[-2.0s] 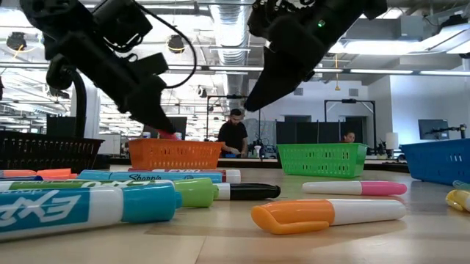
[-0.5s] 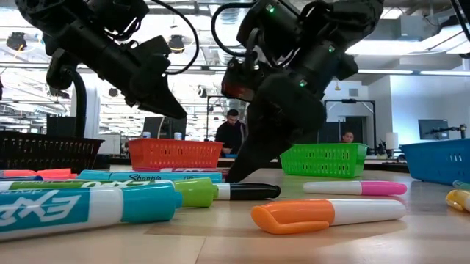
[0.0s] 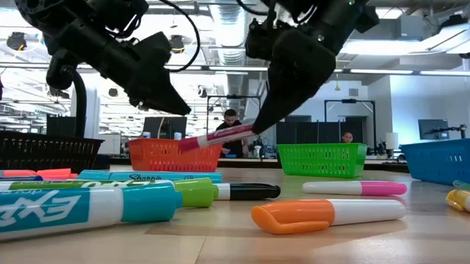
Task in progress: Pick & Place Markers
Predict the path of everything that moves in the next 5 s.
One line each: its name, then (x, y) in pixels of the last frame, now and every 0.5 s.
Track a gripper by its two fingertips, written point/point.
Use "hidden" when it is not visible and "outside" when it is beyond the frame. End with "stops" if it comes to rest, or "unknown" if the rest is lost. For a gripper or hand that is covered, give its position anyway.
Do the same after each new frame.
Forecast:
magenta Expo marker: (220, 136) (229, 141) (214, 129) (195, 110) (198, 100) (178, 89) (121, 76) (88, 95) (55, 115) (35, 126) hidden
robot's left gripper: (187, 112)/(190, 111) (205, 95)/(206, 90) (210, 116)/(209, 111) (210, 118)/(209, 115) (210, 116)/(210, 115) (192, 89)/(192, 87) (123, 89)/(124, 85) (65, 111)/(67, 106) (43, 116)/(46, 112) (35, 152)/(40, 150) (72, 112)/(78, 105)
robot's right gripper: (255, 132)/(255, 133) (265, 137)/(265, 136) (246, 124)/(246, 123) (228, 102)/(228, 103) (230, 105)/(231, 106) (265, 130)/(267, 127) (271, 131)/(271, 128) (271, 132)/(270, 129) (266, 135)/(267, 131) (254, 130)/(257, 128) (249, 112)/(242, 117)

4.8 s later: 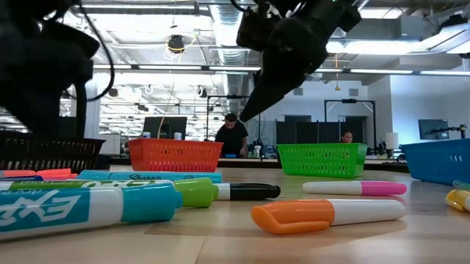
teal Sharpie highlighter: (150, 177) (150, 177) (150, 177) (150, 177) (150, 177) (156, 176) (167, 141) (170, 124) (169, 131) hidden hidden
robot's left gripper: (49, 139)/(56, 135) (134, 70)/(134, 60) (147, 88)/(147, 80) (151, 116)/(149, 109) (155, 150)/(142, 143) (162, 185)/(153, 187) (182, 159)/(181, 158) (177, 104)/(179, 103) (173, 134)/(177, 134) (178, 128)/(183, 127) (178, 127)/(183, 126)
robot's right gripper: (246, 116)/(242, 120) (250, 103)/(241, 110) (228, 81)/(221, 92) (215, 138)/(211, 142) (219, 142)/(215, 145) (222, 146)/(218, 148) (222, 145)/(218, 148) (222, 144)/(217, 147) (221, 144)/(217, 147) (297, 104)/(288, 112) outside/(440, 149)

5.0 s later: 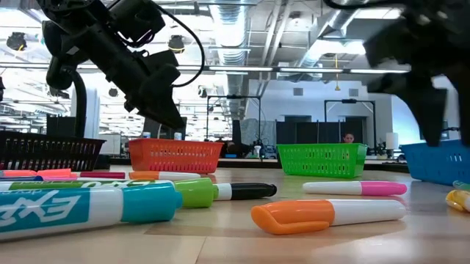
thin green-capped marker: (466, 188) (466, 188) (466, 190) (423, 162) (403, 75) (446, 115) (448, 122) hidden hidden hidden hidden
white marker with pink cap: (355, 188) (355, 188) (355, 188) (336, 190) (311, 190) stops
robot's right gripper: outside/(440, 149) outside/(449, 179) outside/(458, 203) (422, 164)/(418, 164) (403, 76)/(400, 77) (448, 117)/(450, 118) outside outside (446, 167)/(452, 164) (444, 112)/(450, 115) outside

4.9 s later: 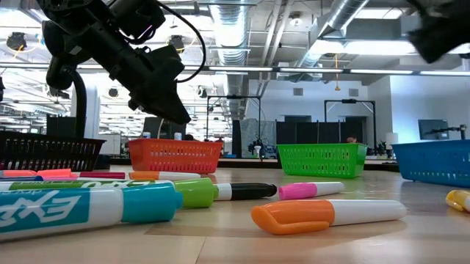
thin teal pen: hidden hidden hidden hidden (464, 113) (445, 120) hidden hidden hidden hidden hidden
robot's right gripper: outside outside outside outside outside (446, 120)/(448, 119) (448, 138)/(455, 134) outside outside outside outside

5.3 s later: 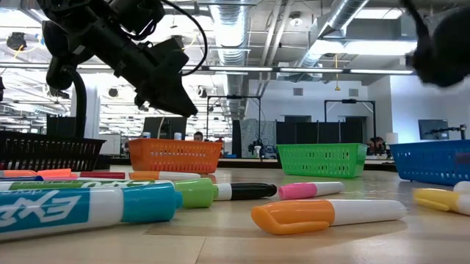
dark purple pen: (466, 158) (460, 95) (448, 108) hidden hidden hidden hidden hidden hidden hidden hidden
pink Expo marker: (466, 189) (469, 190) (469, 190) (469, 190) (469, 190) (469, 190) (466, 190) (463, 191) hidden hidden (420, 128)
robot's left gripper: (191, 115)/(196, 113) (193, 113)/(198, 110) (193, 112)/(198, 110) (193, 112)/(198, 109) (194, 111)/(199, 109) (194, 110)/(200, 108) (194, 110)/(200, 108) (195, 109)/(200, 107) (195, 109)/(201, 107) (195, 109)/(201, 106) (204, 99)/(207, 95)
robot's right gripper: outside (465, 94)/(468, 93) (467, 126)/outside (463, 132)/(469, 131) (433, 99)/(444, 106) outside outside outside outside outside (398, 151)/(402, 153)

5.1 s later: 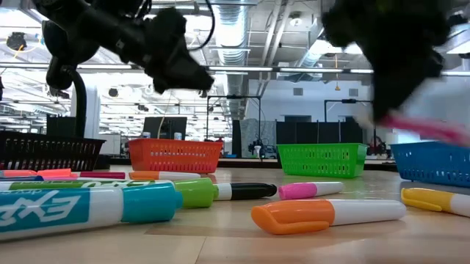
pink Expo marker: (420, 128) (360, 81) (282, 44) (228, 41) (218, 23) (218, 22) (138, 65) (65, 102) hidden hidden hidden
robot's left gripper: (210, 87)/(213, 82) (220, 61)/(221, 53) (227, 27)/(225, 16) (228, 33)/(226, 21) (228, 34)/(227, 27) (228, 34)/(227, 28) (183, 76)/(184, 69) (53, 113)/(55, 107) (25, 153)/(28, 152) (59, 119)/(64, 113) (138, 66)/(139, 58)
robot's right gripper: (369, 119)/(373, 121) outside (265, 12)/(266, 17) (218, 13)/(219, 18) outside/(213, 1) (214, 3)/(214, 17) (256, 44)/(251, 66) (263, 53)/(259, 76) (262, 56)/(258, 79) (286, 53)/(268, 79) (343, 170)/(305, 171)

